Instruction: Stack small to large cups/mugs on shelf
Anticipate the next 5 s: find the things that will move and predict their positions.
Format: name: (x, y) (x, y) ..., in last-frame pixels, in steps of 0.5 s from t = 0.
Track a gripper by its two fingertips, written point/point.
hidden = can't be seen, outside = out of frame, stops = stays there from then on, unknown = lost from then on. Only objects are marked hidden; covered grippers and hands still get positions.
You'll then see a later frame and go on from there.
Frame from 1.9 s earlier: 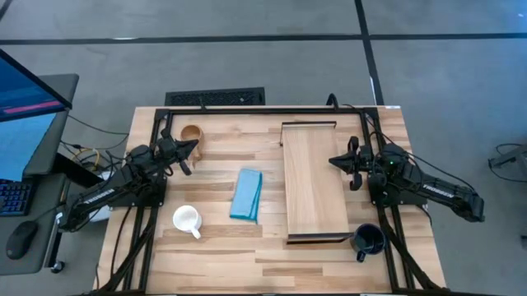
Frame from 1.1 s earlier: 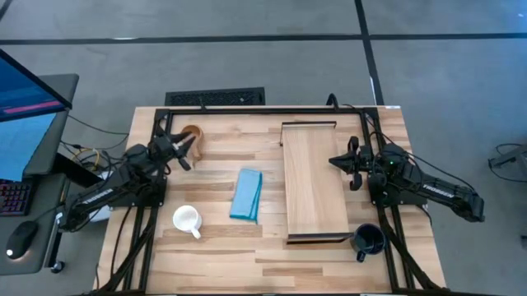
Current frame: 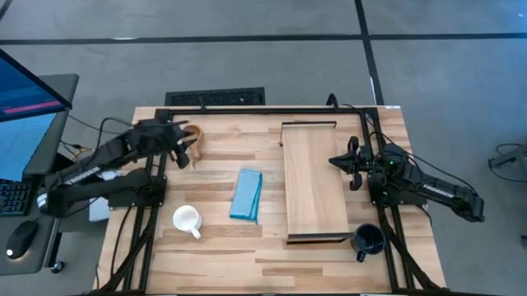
robot's left gripper: (195, 134)/(197, 139) (198, 139)/(201, 144) (200, 139)/(203, 143) (198, 141)/(200, 146) (193, 138)/(197, 142) (189, 125)/(193, 129) (181, 126)/(184, 130) (184, 120)/(187, 124) (181, 122)/(185, 125) (186, 128)/(189, 132) (188, 130)/(189, 132)

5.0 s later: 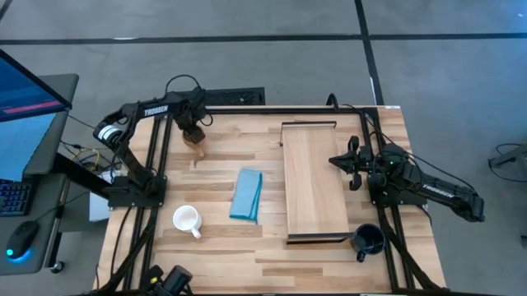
wooden cup with handle: (194, 140) (201, 136) (221, 136) (247, 144) (270, 151) (289, 153) (293, 157) (296, 160) stops
robot's left gripper: (188, 130)/(189, 132) (195, 127)/(196, 128) (219, 126)/(219, 127) (246, 130)/(247, 131) (266, 133)/(267, 134) (288, 136)/(288, 137) (294, 142)/(294, 143) (293, 144)/(293, 146) stops

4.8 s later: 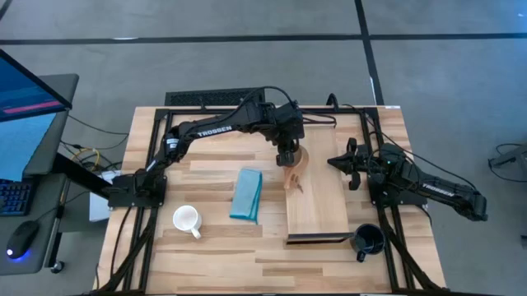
wooden cup with handle: (296, 164) (296, 164) (296, 164) (296, 164) (296, 164) (297, 164) (299, 163) (301, 162) (301, 164) (303, 166) (305, 170)
robot's left gripper: (294, 146)/(294, 148) (293, 146)/(293, 148) (294, 147)/(294, 148) (295, 148)/(295, 149) (295, 147)/(295, 150) (296, 147)/(296, 150) (298, 143)/(299, 148) (302, 140)/(302, 148) (307, 145)/(306, 152) (315, 152)/(313, 159) (318, 156)/(316, 164)

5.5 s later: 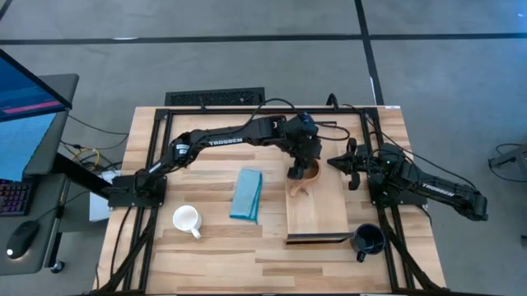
wooden cup with handle: (306, 173) (307, 173) (307, 172) (307, 172) (307, 171) (308, 169) (311, 163) (313, 159) (313, 157) (313, 153) (313, 150)
robot's left gripper: (319, 159)/(317, 166) (318, 155)/(316, 163) (309, 152)/(307, 161) (304, 189)/(300, 197) (307, 192)/(305, 201) (299, 186)/(299, 195) (300, 173)/(300, 182) (301, 164)/(301, 173) (303, 159)/(304, 168) (300, 166)/(300, 174) (300, 154)/(300, 162)

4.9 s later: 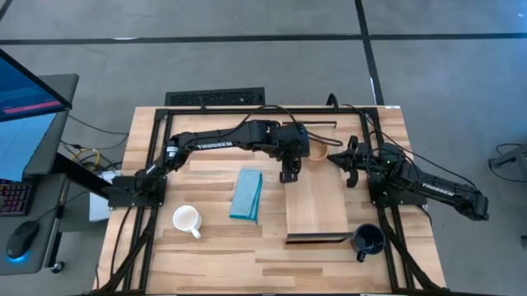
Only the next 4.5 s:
robot's left gripper: (299, 155)/(299, 163) (301, 152)/(301, 160) (300, 150)/(300, 158) (292, 126)/(293, 135) (294, 108)/(295, 118) (283, 105)/(285, 114) (259, 104)/(262, 112) (235, 124)/(238, 132) (230, 132)/(234, 140) (229, 134)/(232, 141)
robot's right gripper: (328, 157)/(328, 156) (328, 152)/(329, 151) (328, 152)/(329, 151) (328, 153)/(328, 152) (328, 154)/(328, 153) (328, 155)/(329, 153) (333, 153)/(334, 151) (341, 148)/(341, 146) (347, 149)/(347, 147) (353, 150)/(353, 149)

